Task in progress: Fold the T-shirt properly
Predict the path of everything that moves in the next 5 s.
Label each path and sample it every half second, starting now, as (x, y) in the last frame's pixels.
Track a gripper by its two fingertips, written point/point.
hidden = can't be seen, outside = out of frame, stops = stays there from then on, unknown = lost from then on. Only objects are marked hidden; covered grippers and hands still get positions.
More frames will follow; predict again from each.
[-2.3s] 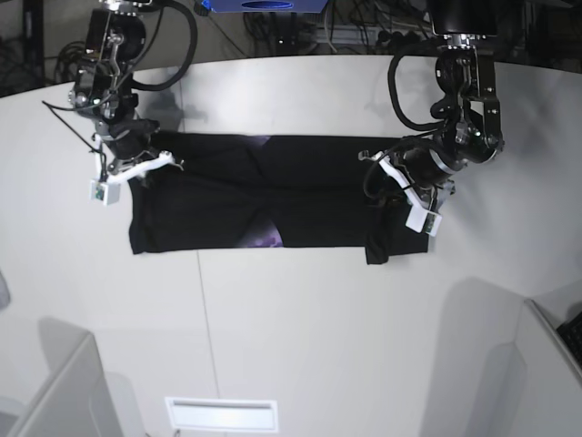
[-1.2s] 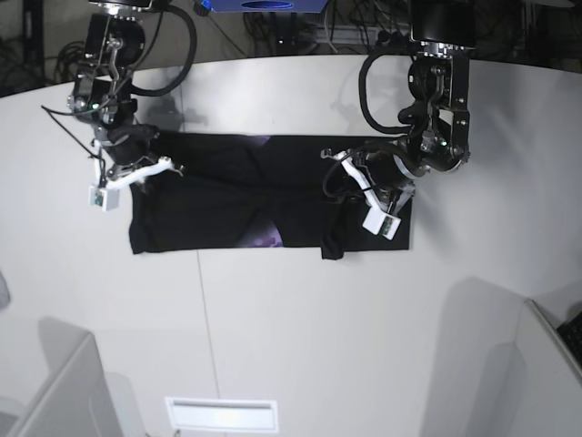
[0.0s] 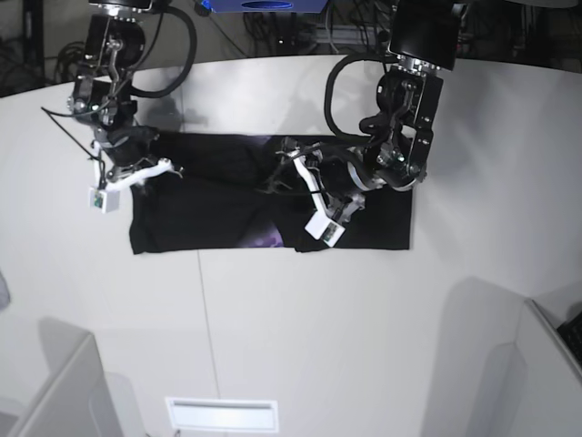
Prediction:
black T-shirt with sun print: (270, 193) (270, 193) (270, 193) (270, 193) (270, 193) (267, 193) (268, 197) (290, 197) (311, 196) (324, 196) (326, 196)
robot's left gripper: (292, 209)/(260, 189) (438, 213)/(438, 213) (491, 184)/(491, 184) (471, 186)/(471, 186) (436, 181)/(436, 181) (422, 195)/(422, 195) (390, 204)/(389, 204) (396, 206)/(396, 206) stops
robot's right gripper: (152, 200)/(152, 200) (132, 230)/(110, 209) (133, 223)/(113, 205) (166, 212)/(143, 199) (157, 201)/(148, 197) (150, 204)/(148, 203) (167, 229)/(164, 229) (213, 243)/(211, 243) (276, 242)/(274, 242) (319, 239)/(316, 239) (346, 230)/(343, 231)

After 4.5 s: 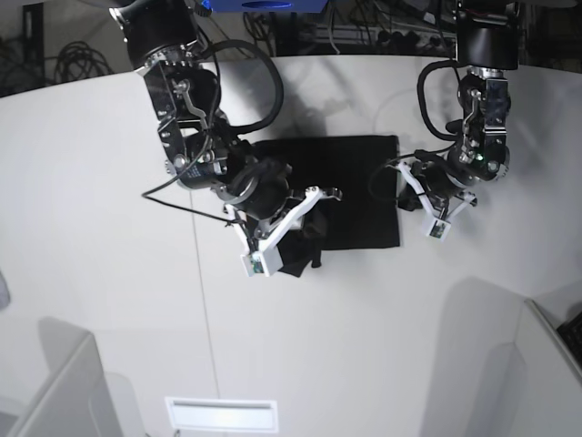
black T-shirt with sun print: (324, 196) (326, 196) (329, 196) (332, 196) (332, 196) (334, 195) (338, 194) (343, 193) stops
robot's left gripper: (400, 205)/(400, 205) (400, 204)/(400, 204) (407, 198)/(407, 198) (464, 173)/(464, 173) (502, 162)/(502, 162) (501, 158)/(501, 158) (501, 159)/(501, 159) (498, 159)/(498, 159) (474, 188)/(474, 188) (445, 207)/(408, 198) (400, 209)/(364, 203)
robot's right gripper: (319, 239)/(316, 239) (346, 230)/(343, 231) (368, 228)/(365, 229) (365, 219)/(363, 219) (383, 216)/(350, 217) (409, 199)/(375, 207) (456, 188)/(424, 205) (404, 223)/(367, 237) (276, 238)/(275, 238) (247, 229)/(247, 229) (214, 218)/(214, 218)

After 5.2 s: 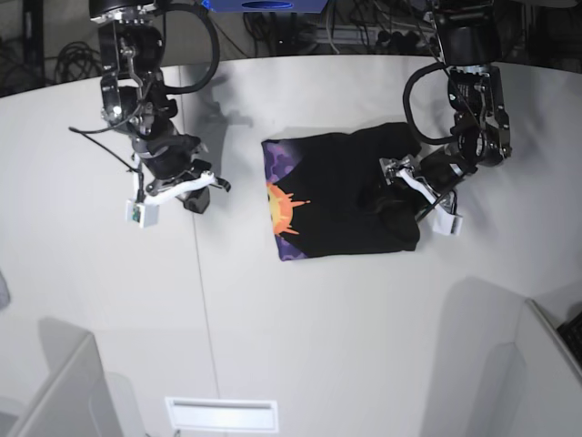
black T-shirt with sun print: (343, 193) (332, 191) (312, 184) (302, 178) (297, 174) (285, 170) (266, 165) (257, 167) (254, 180) (251, 181) (248, 182)
robot's left gripper: (397, 214)/(363, 211) (354, 200)/(348, 199) (340, 204)/(334, 201) (313, 210)/(309, 204) (306, 208)/(306, 200) (275, 205)/(276, 197) (256, 205)/(258, 197) (244, 201)/(246, 193) (239, 217)/(241, 209) (209, 264)/(216, 221) (261, 304)/(258, 294)
robot's right gripper: (199, 216)/(198, 215) (165, 212)/(165, 211) (118, 192)/(118, 192) (103, 169)/(103, 168) (111, 159)/(111, 158) (107, 152)/(107, 152) (107, 153)/(106, 152) (107, 153)/(106, 153) (107, 153)/(107, 153) (108, 153)/(107, 153) (90, 160)/(90, 160)

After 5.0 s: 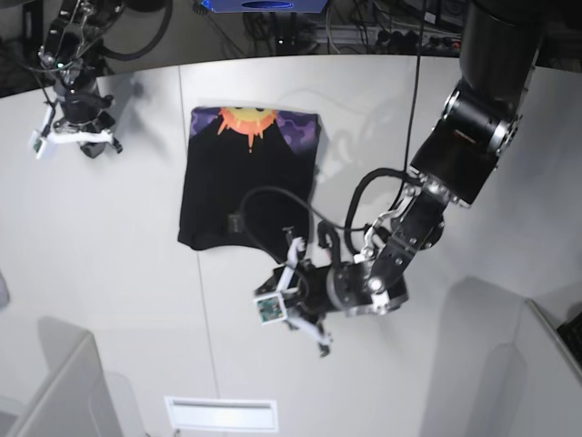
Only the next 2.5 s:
robot's left gripper: (261, 304)/(258, 294) (335, 204)/(335, 204) (351, 84)/(351, 84) outside outside (377, 9)/(377, 9)
robot's right gripper: (90, 160)/(90, 160) (100, 153)/(100, 153) (112, 71)/(112, 71) outside outside (217, 5)/(216, 5)

